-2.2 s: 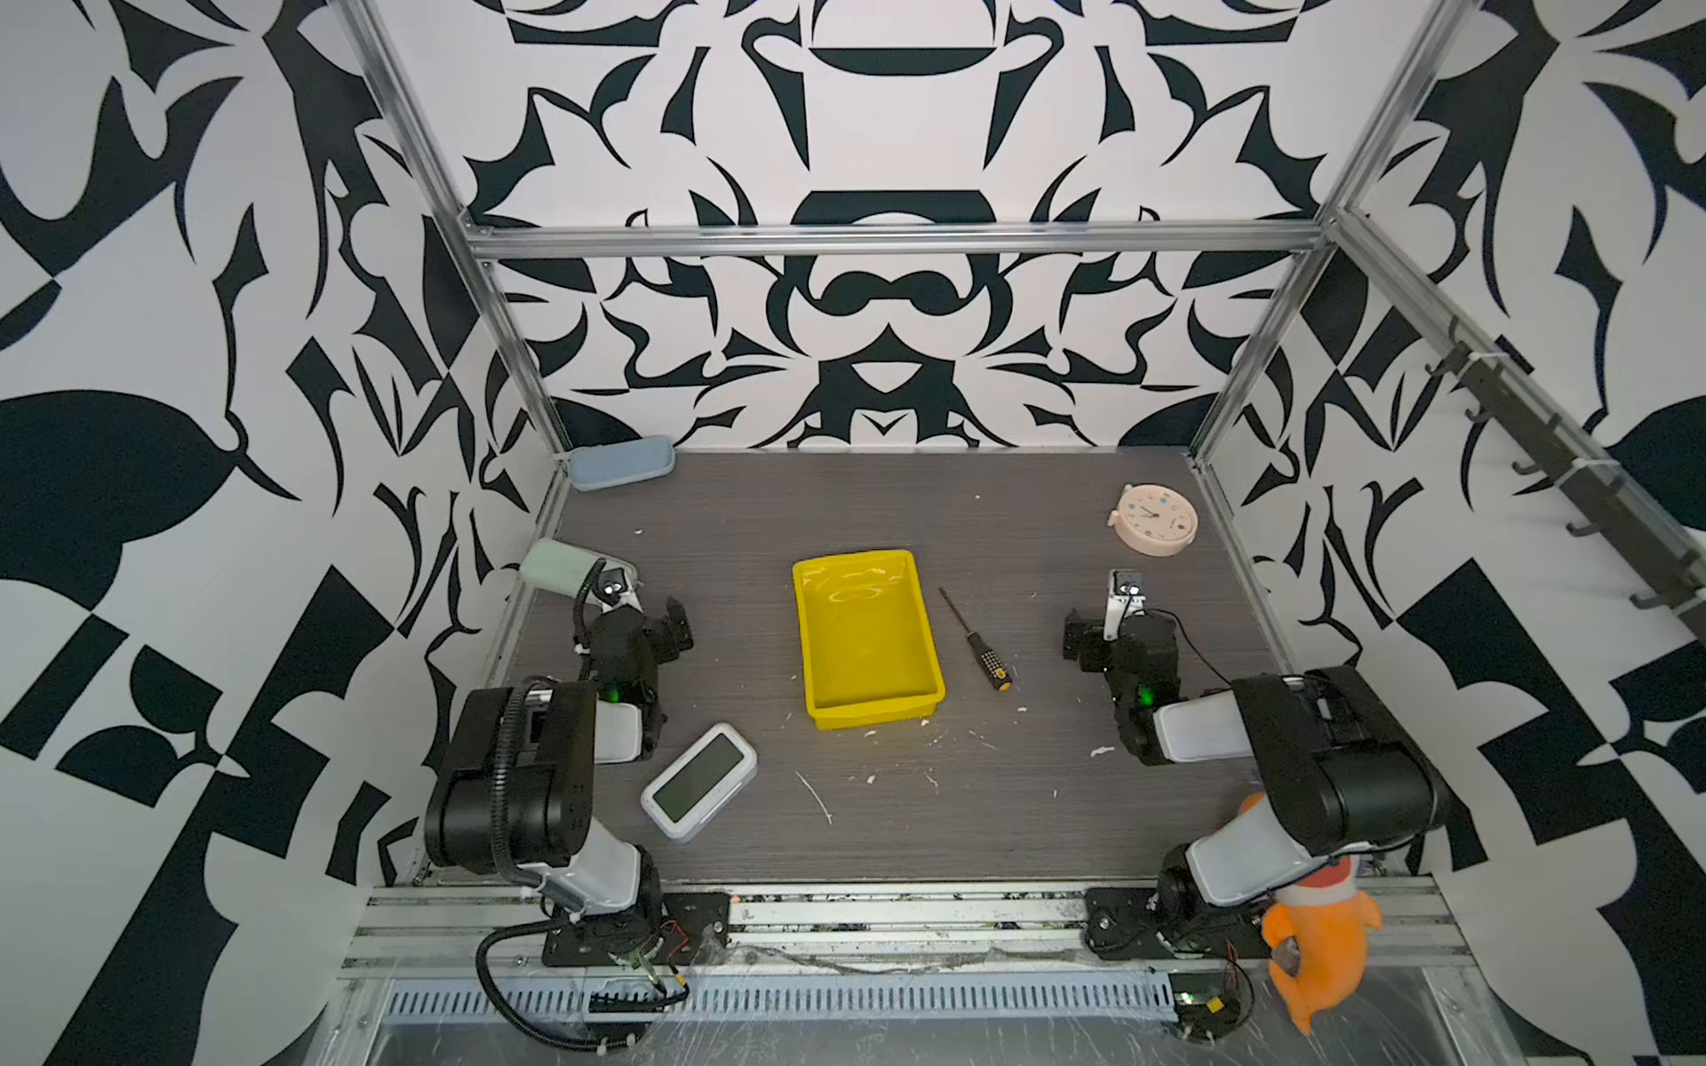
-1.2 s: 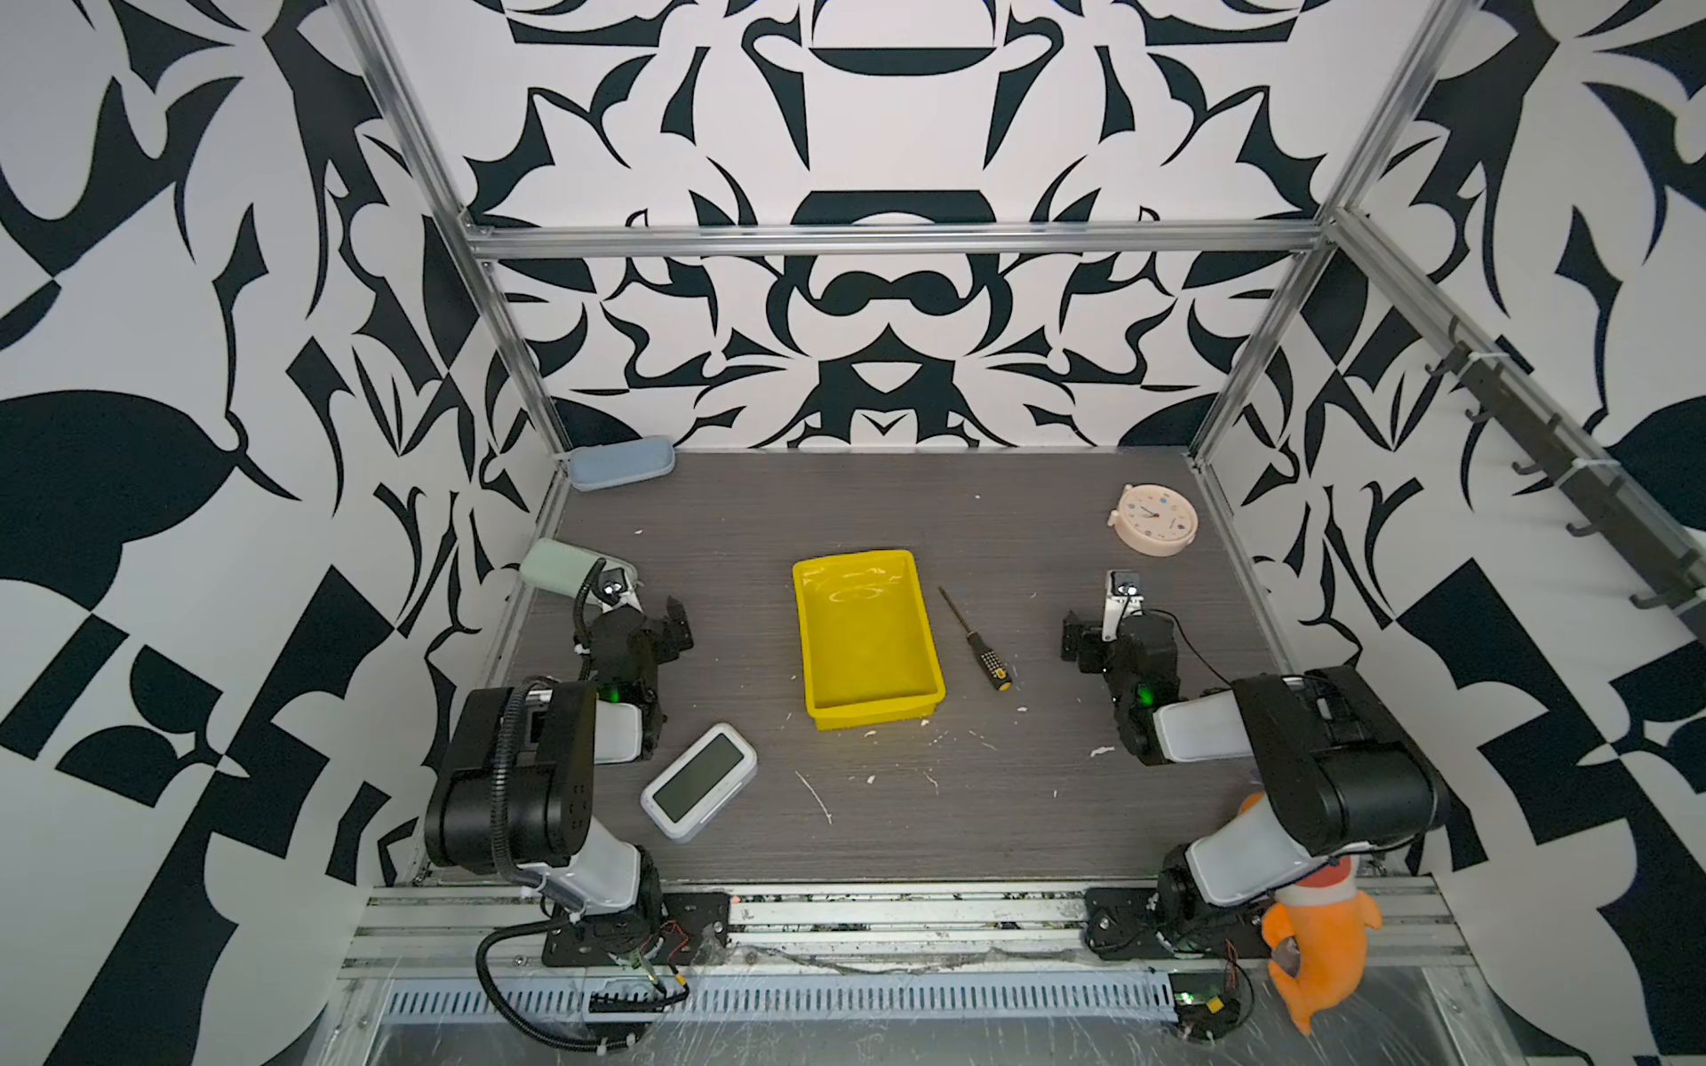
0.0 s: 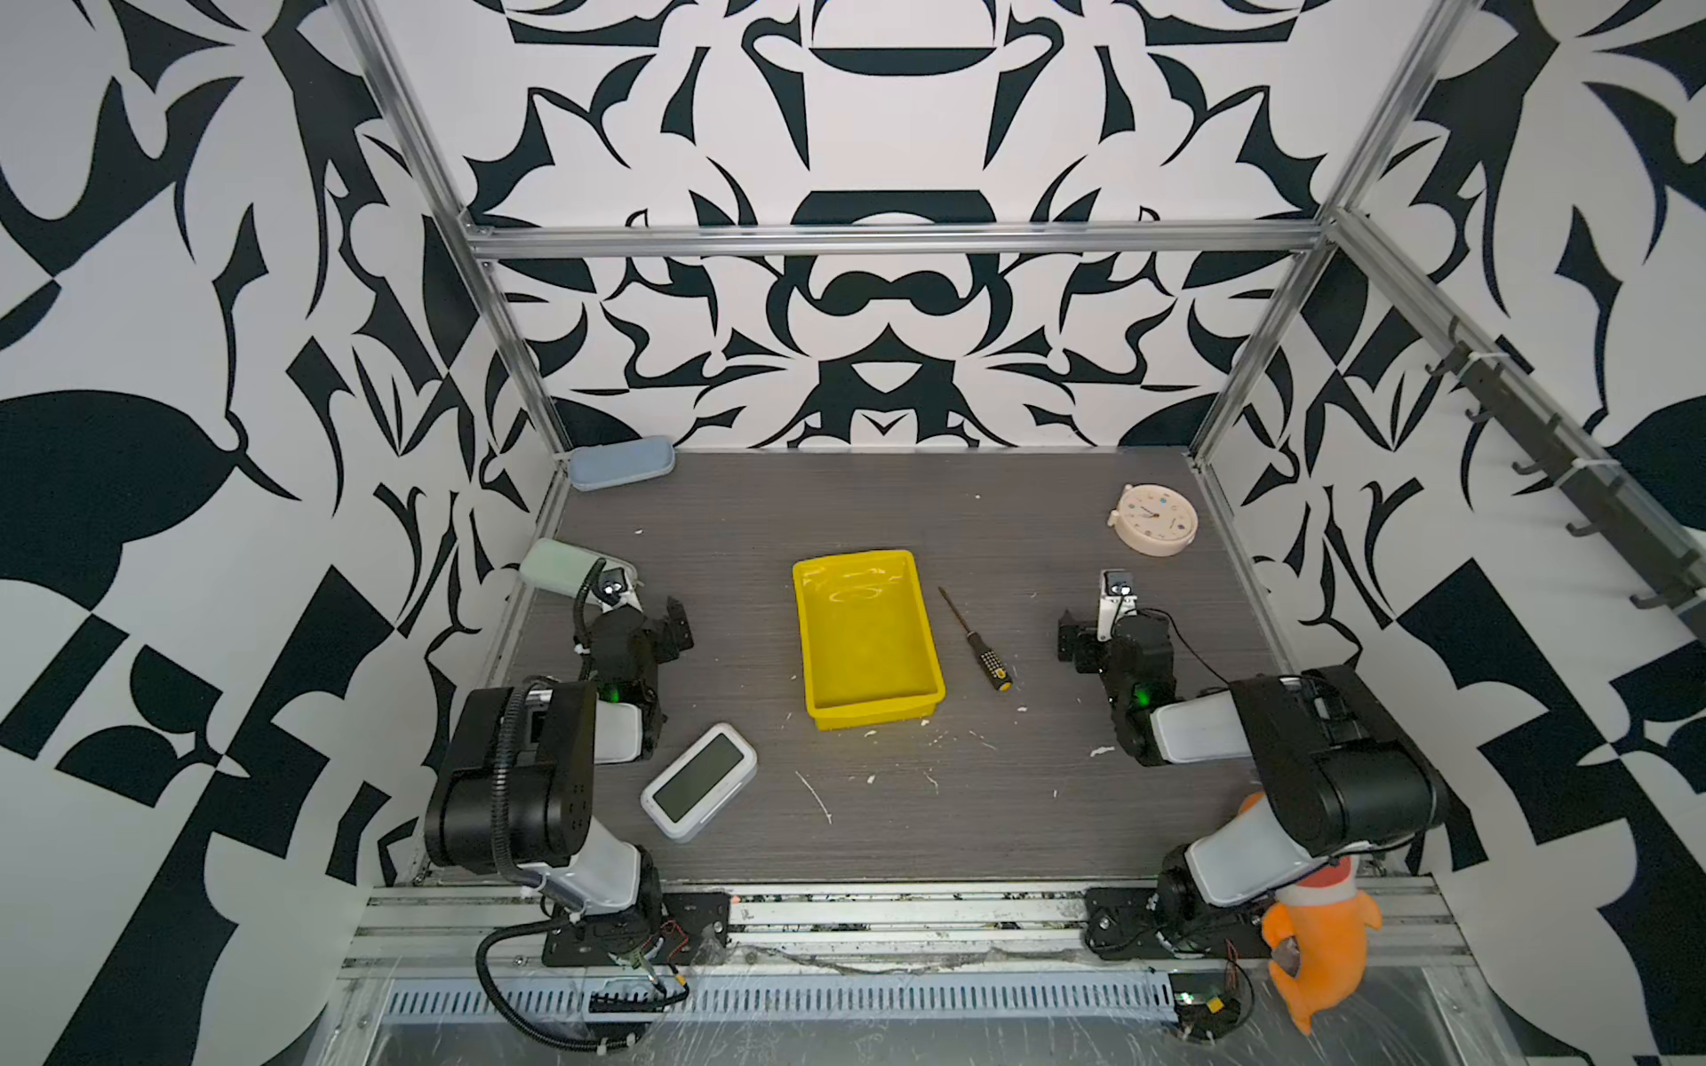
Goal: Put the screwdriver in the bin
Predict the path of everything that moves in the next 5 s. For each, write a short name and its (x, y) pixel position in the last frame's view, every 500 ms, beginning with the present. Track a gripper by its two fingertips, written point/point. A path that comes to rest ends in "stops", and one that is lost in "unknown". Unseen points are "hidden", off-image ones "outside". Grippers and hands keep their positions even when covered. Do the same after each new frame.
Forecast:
robot's left gripper: (601, 617)/(665, 599) (601, 617)/(665, 599) (607, 554)/(677, 541) (642, 643)/(700, 612) (652, 724)/(702, 680) (652, 709)/(698, 663) (654, 710)/(700, 665) (644, 709)/(691, 663) (651, 710)/(697, 666) (662, 703)/(708, 665) (666, 704)/(712, 666)
robot's right gripper: (1067, 614)/(1134, 612) (1069, 613)/(1137, 611) (1027, 597)/(1101, 580) (1096, 644)/(1173, 662) (1097, 686)/(1171, 709) (1091, 683)/(1164, 705) (1079, 670)/(1150, 695) (985, 668)/(1040, 674) (971, 672)/(1011, 674) (979, 673)/(1003, 673) (1019, 674)/(1034, 675)

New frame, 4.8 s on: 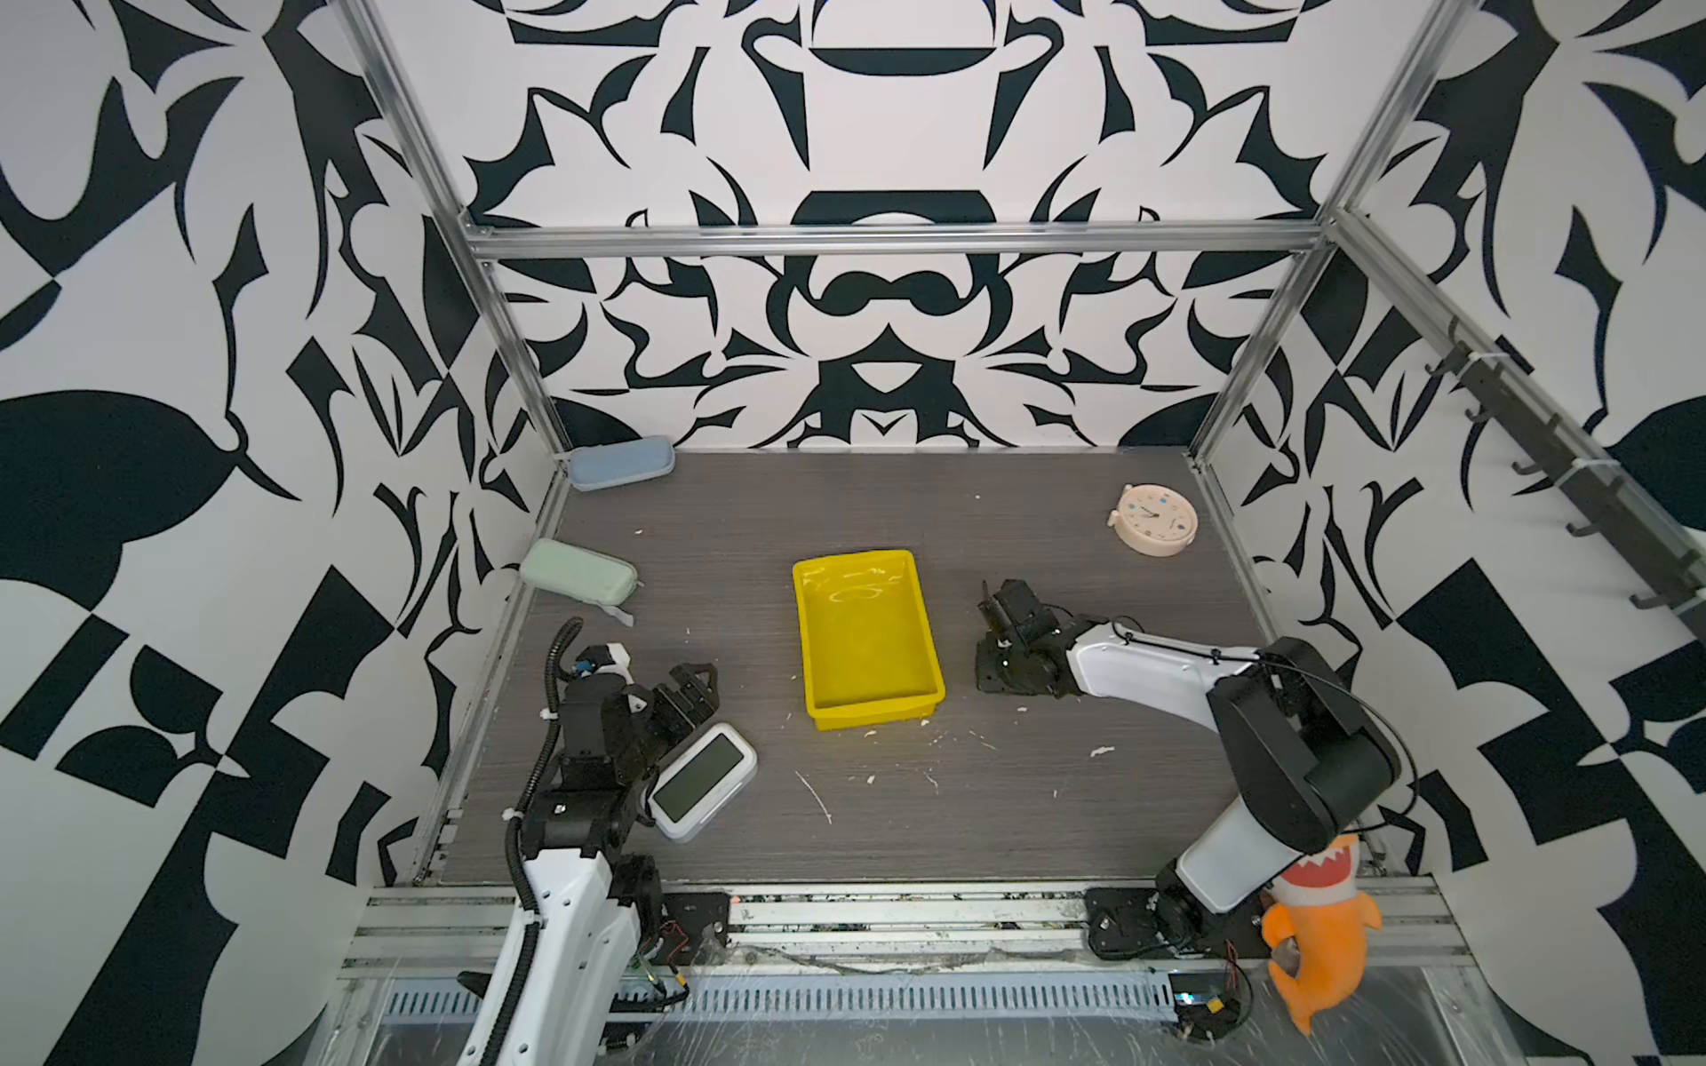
black and yellow screwdriver: (989, 637) (985, 615) (878, 626) (833, 634) (824, 636) stops
robot's left gripper: (666, 706)/(712, 667) (693, 693)/(740, 664) (707, 685)/(756, 667) (706, 686)/(756, 667) (700, 684)/(750, 666) (697, 684)/(747, 665) (688, 695)/(737, 668) (681, 709)/(727, 672) stops
robot's right gripper: (990, 672)/(1004, 673) (1003, 653)/(1017, 656) (844, 660)/(858, 660) (839, 668)/(854, 669) (821, 658)/(838, 659) (825, 642)/(848, 644) (908, 614)/(931, 618) (1064, 659)/(1130, 674) (1086, 653)/(1165, 670) (1065, 656)/(1138, 640) (1069, 631)/(1137, 622)

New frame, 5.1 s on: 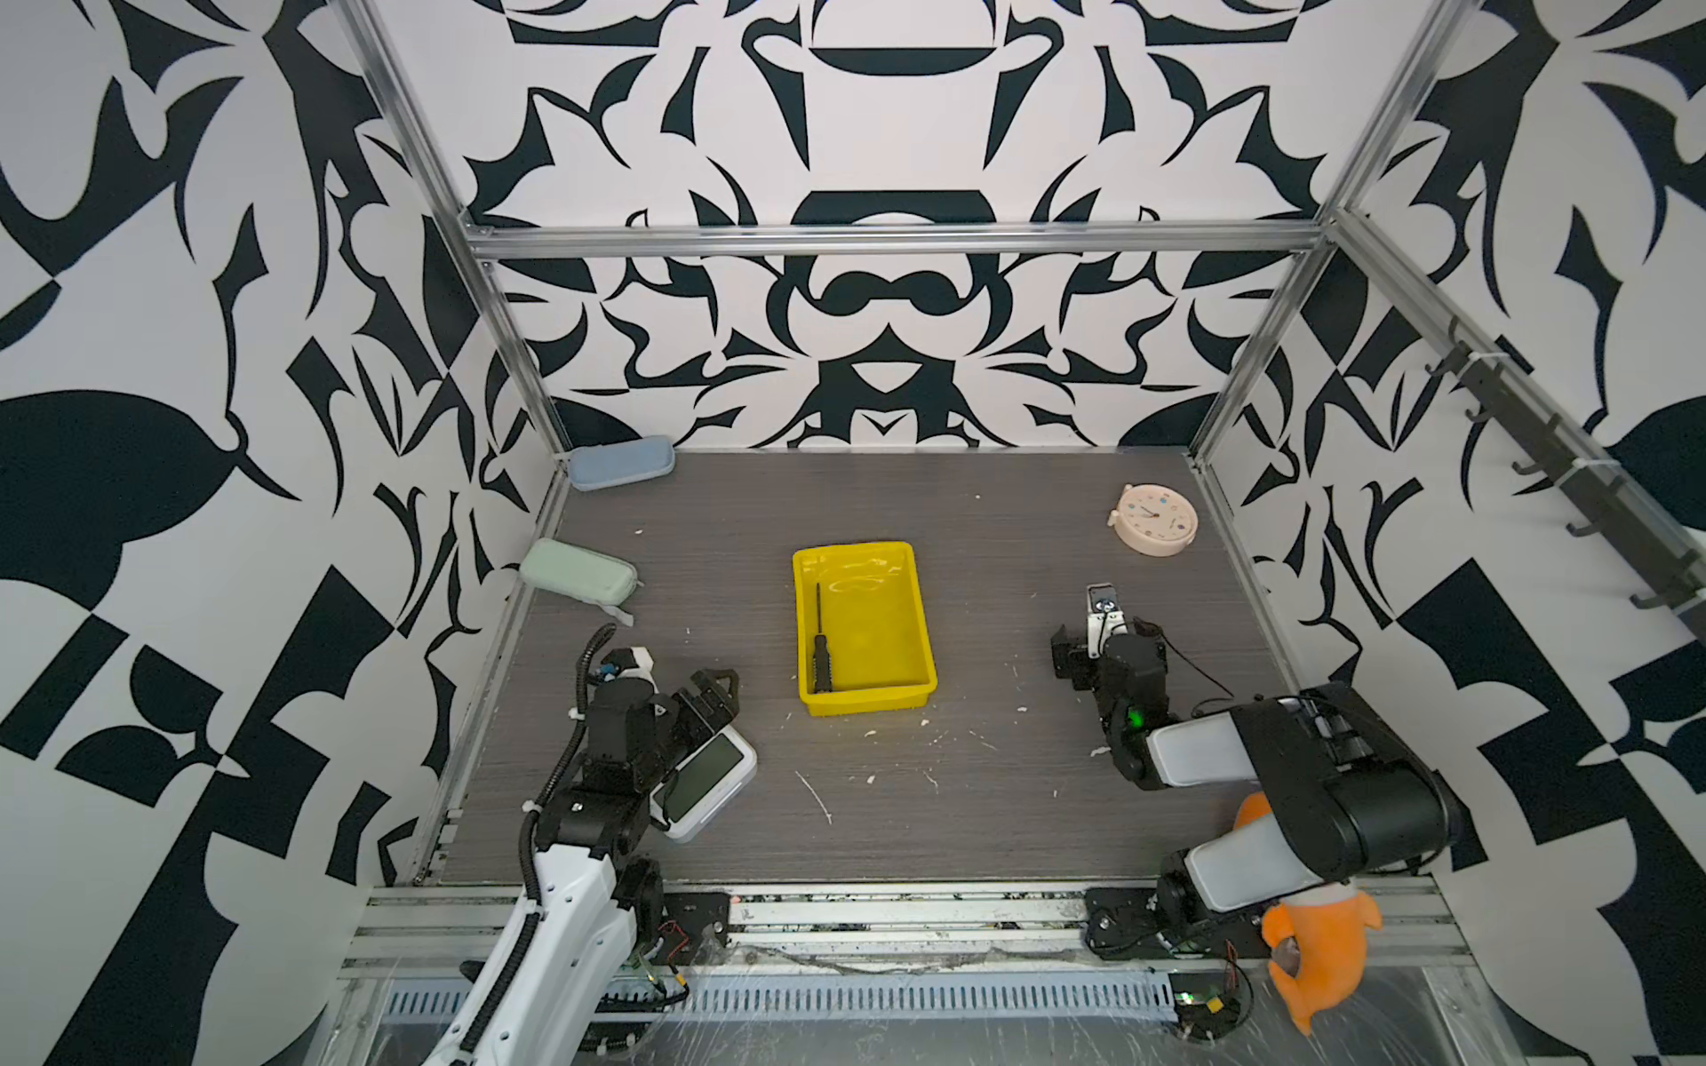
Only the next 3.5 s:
robot's left gripper: (688, 710)/(733, 673) (686, 715)/(732, 676) (650, 708)/(698, 661) (614, 626)/(679, 595) (625, 606)/(696, 600) (619, 615)/(689, 605) (609, 621)/(676, 607) (600, 610)/(666, 592)

